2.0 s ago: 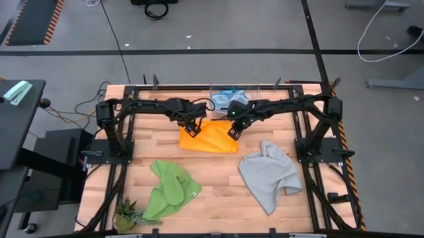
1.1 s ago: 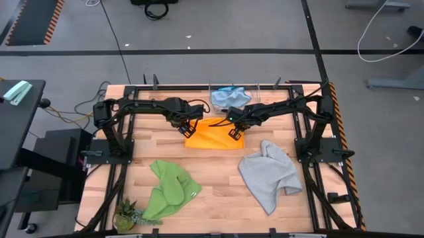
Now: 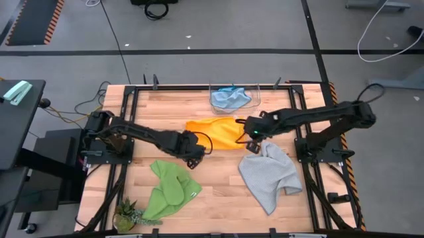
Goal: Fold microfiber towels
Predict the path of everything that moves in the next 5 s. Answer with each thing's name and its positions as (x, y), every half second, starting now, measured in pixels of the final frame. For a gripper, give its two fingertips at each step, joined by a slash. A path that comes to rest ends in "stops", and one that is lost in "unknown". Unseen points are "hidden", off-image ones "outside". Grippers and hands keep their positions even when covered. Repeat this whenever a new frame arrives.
robot's left gripper: (184, 148)/(188, 151) (194, 149)/(196, 151) (210, 145)/(212, 148) (216, 143)/(219, 146) (221, 141)/(222, 145) (219, 140)/(220, 145) (216, 136)/(217, 139) (225, 140)/(227, 142) (227, 139)/(228, 142) (226, 140)/(227, 142) (212, 144)/(214, 146)
robot's right gripper: (250, 134)/(250, 134) (255, 139)/(255, 138) (256, 141)/(256, 140) (258, 141)/(258, 140) (256, 142)/(256, 141) (249, 142)/(249, 141) (256, 146)/(256, 145) (260, 142)/(260, 142) (259, 138)/(259, 138) (253, 134)/(255, 133) (247, 134)/(253, 134)

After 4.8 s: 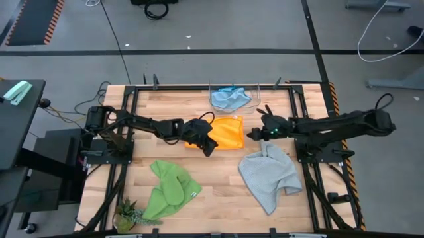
robot's left gripper: (216, 143)/(218, 145) (206, 141)/(208, 143) (204, 140)/(206, 142) (204, 141)/(206, 143) (203, 147)/(204, 149) (202, 151)/(204, 153) (194, 150)/(196, 152) (189, 148)/(192, 150) (194, 147)/(196, 149) (195, 139)/(198, 141) (189, 146)/(191, 148)
robot's right gripper: (247, 134)/(252, 134) (243, 133)/(248, 134) (236, 134)/(241, 134) (238, 131)/(243, 131) (236, 125)/(238, 124) (237, 127)/(237, 127) (240, 122)/(240, 122) (239, 125)/(240, 125) (243, 122)/(243, 122) (243, 127)/(243, 127) (239, 129)/(240, 129)

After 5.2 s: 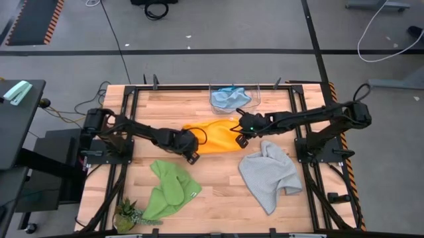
orange microfiber towel: (213, 136) (205, 147) (203, 148) (203, 148) (203, 147) stops
robot's left gripper: (186, 151)/(189, 153) (179, 159)/(181, 162) (203, 150)/(205, 153) (202, 159)/(204, 161) (199, 160)/(201, 162) (195, 161)/(197, 163) (195, 162)/(197, 164) (197, 161)/(199, 163) (203, 155)/(205, 157) (206, 155)/(208, 157) (207, 154)/(209, 156)
robot's right gripper: (240, 131)/(240, 131) (241, 140)/(241, 140) (236, 136)/(236, 136) (225, 139)/(225, 139) (226, 139)/(226, 139) (228, 131)/(228, 131) (231, 128)/(231, 128) (225, 128)/(225, 127) (233, 133)/(234, 131) (238, 140)/(244, 138) (233, 139)/(239, 138)

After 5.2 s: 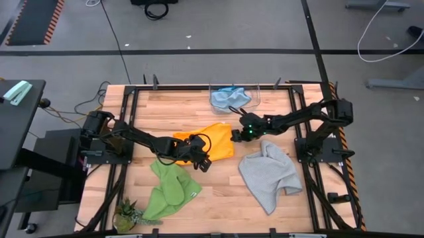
orange microfiber towel: (204, 144) (204, 144) (205, 144) (206, 144) (209, 144) (209, 144) (202, 146) (193, 148) stops
robot's left gripper: (207, 154)/(209, 156) (207, 153)/(209, 155) (207, 151)/(209, 153) (207, 149)/(209, 151) (203, 147)/(206, 149) (203, 137)/(205, 139) (196, 130)/(199, 132) (177, 120)/(179, 122) (161, 128)/(164, 129) (163, 141)/(166, 142) (169, 146)/(172, 147)
robot's right gripper: (231, 140)/(237, 139) (228, 140)/(234, 140) (221, 142)/(227, 142) (224, 143)/(225, 143) (229, 144)/(229, 144) (230, 139)/(230, 139) (215, 140)/(215, 140) (199, 147)/(199, 147) (192, 147)/(192, 147) stops

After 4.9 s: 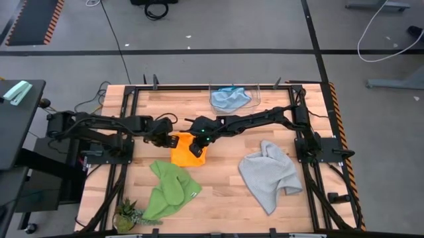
orange microfiber towel: (189, 149) (195, 149) (197, 149) stops
robot's left gripper: (169, 145)/(172, 145) (180, 150)/(183, 151) (185, 146)/(188, 146) (186, 143)/(189, 144) stops
robot's right gripper: (190, 147)/(190, 147) (196, 147)/(196, 147) (198, 146)/(198, 146) (195, 141)/(195, 141) (193, 144)/(194, 142) (192, 146)/(195, 142) (193, 146)/(196, 141) (191, 145)/(194, 139) (208, 142)/(209, 139) (209, 136)/(209, 135) (202, 147)/(202, 147)

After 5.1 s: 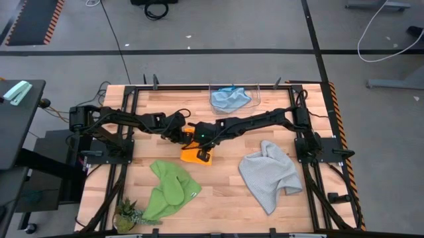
robot's left gripper: (186, 142)/(188, 142) (185, 136)/(188, 136) (185, 137)/(188, 137) (189, 140)/(191, 141) (192, 142)/(194, 142) (196, 142)/(199, 143) (199, 141)/(201, 142) (198, 142)/(200, 144) (198, 143)/(200, 145) stops
robot's right gripper: (199, 148)/(199, 147) (201, 144)/(201, 144) (202, 134)/(202, 134) (195, 128)/(195, 128) (204, 127)/(204, 126) (222, 134)/(222, 133) (246, 138)/(246, 138) (253, 148)/(254, 148) (238, 147)/(239, 147) (230, 146)/(233, 146) (223, 144)/(227, 145)

